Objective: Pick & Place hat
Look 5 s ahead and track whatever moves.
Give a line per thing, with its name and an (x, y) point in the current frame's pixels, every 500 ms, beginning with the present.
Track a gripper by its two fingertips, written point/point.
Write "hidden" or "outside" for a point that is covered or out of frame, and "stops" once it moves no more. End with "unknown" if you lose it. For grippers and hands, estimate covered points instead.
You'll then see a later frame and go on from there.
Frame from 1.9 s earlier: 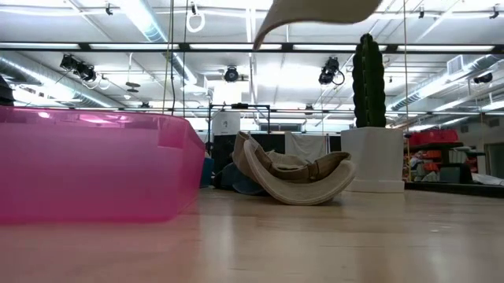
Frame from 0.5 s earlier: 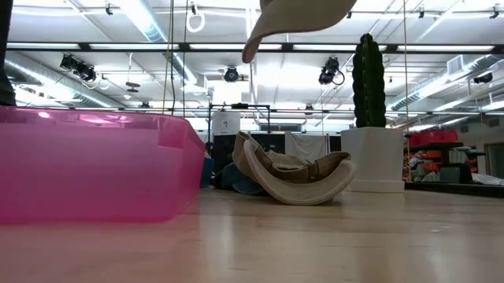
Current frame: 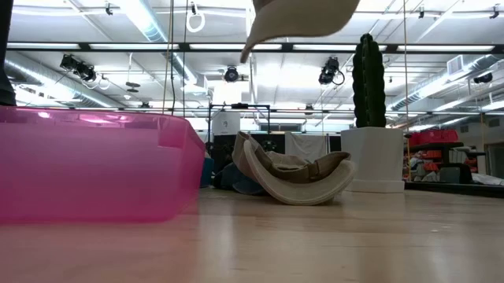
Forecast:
beige baseball cap: (303, 0) (276, 0) (218, 17) (187, 52) (182, 72) (176, 92) (172, 112) (169, 130) (167, 141) (167, 147) (167, 150)
robot's left gripper: outside outside outside (201, 11)/(201, 10) (195, 46)/(195, 46) (190, 56)/(190, 56) (183, 73)/(184, 73) (184, 95)/(184, 95) (189, 104)/(190, 104) (177, 121)/(177, 121) (180, 129)/(180, 129)

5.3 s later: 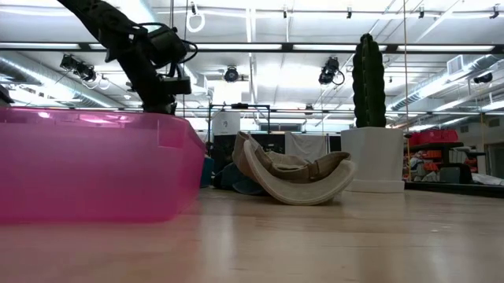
robot's left gripper: (181, 135)/(181, 135) (195, 127)/(195, 127) (183, 134)/(183, 134) (177, 135)/(178, 134) (177, 132)/(178, 132) (175, 146)/(175, 146) (170, 148)/(176, 145) (178, 143)/(193, 134) (182, 119)/(198, 112) (205, 76)/(215, 65) (222, 56)/(231, 45)
robot's right gripper: outside outside outside outside outside outside outside outside outside outside (355, 72)/(371, 94)

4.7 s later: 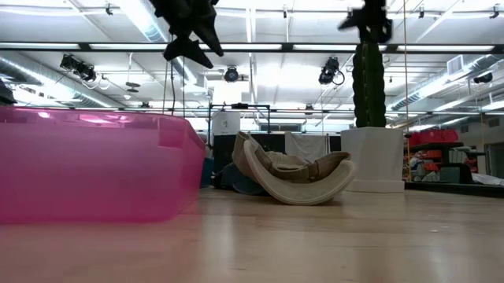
robot's left gripper: (212, 66)/(222, 54) (225, 53)/(234, 41) (226, 52)/(234, 41) (226, 52)/(234, 41) (226, 52)/(234, 41) (228, 48)/(235, 39) outside outside outside outside outside
robot's right gripper: outside/(341, 28) (342, 93)/(361, 117) (344, 137)/(366, 158) (330, 162)/(352, 183) (328, 157)/(329, 159) (334, 55)/(334, 56) outside outside outside stops

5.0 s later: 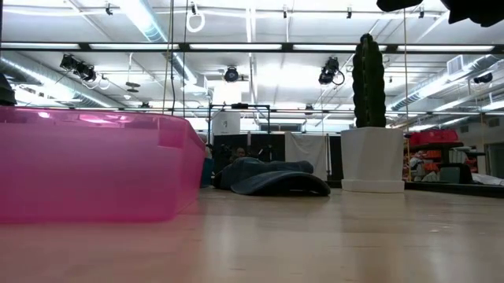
tan baseball cap: hidden hidden (228, 0) (246, 9) (156, 0) (134, 4) (161, 17) (166, 54) (154, 77) (154, 94) (155, 112)
robot's left gripper: outside outside outside outside outside outside outside (172, 3)/(171, 2) (156, 40)/(154, 39) (147, 58)/(145, 57) (150, 81)/(148, 80)

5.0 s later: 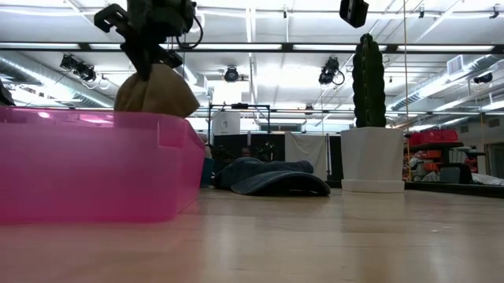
tan baseball cap: (155, 112) (160, 124) (158, 133) (170, 142) (171, 145) (172, 147) stops
robot's left gripper: (150, 81)/(148, 80) (169, 98)/(168, 97) (163, 123)/(162, 122) (181, 123)/(181, 123) (178, 128)/(178, 128) (183, 135)/(183, 135) (182, 135)/(182, 135) (183, 120)/(183, 121) (201, 63)/(203, 58) outside outside
robot's right gripper: outside outside outside outside outside outside outside outside/(314, 1) (324, 33)/(335, 52) (338, 70)/(351, 84) (332, 98)/(347, 119)

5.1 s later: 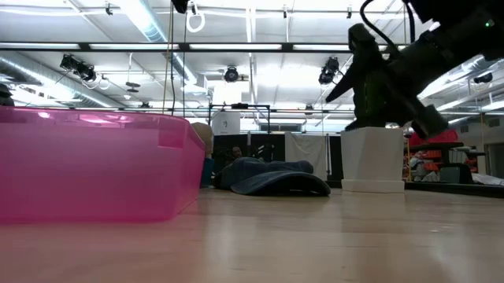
dark blue baseball cap: (273, 177) (273, 177) (270, 177) (265, 175) (261, 165) (257, 108) (254, 23) (251, 4) (253, 0) hidden (260, 0)
dark blue baseball cap: (264, 175) (264, 175) (261, 175) (253, 175) (248, 175) stops
robot's left gripper: outside outside outside outside outside outside (220, 3)/outside (220, 6)/outside (220, 11)/outside outside outside
robot's right gripper: (327, 100)/(344, 125) (309, 135)/(330, 170) (299, 149)/(309, 179) (302, 164)/(303, 168) (297, 138)/(297, 138) (299, 77)/(299, 77) (317, 3)/(317, 3) outside outside outside outside

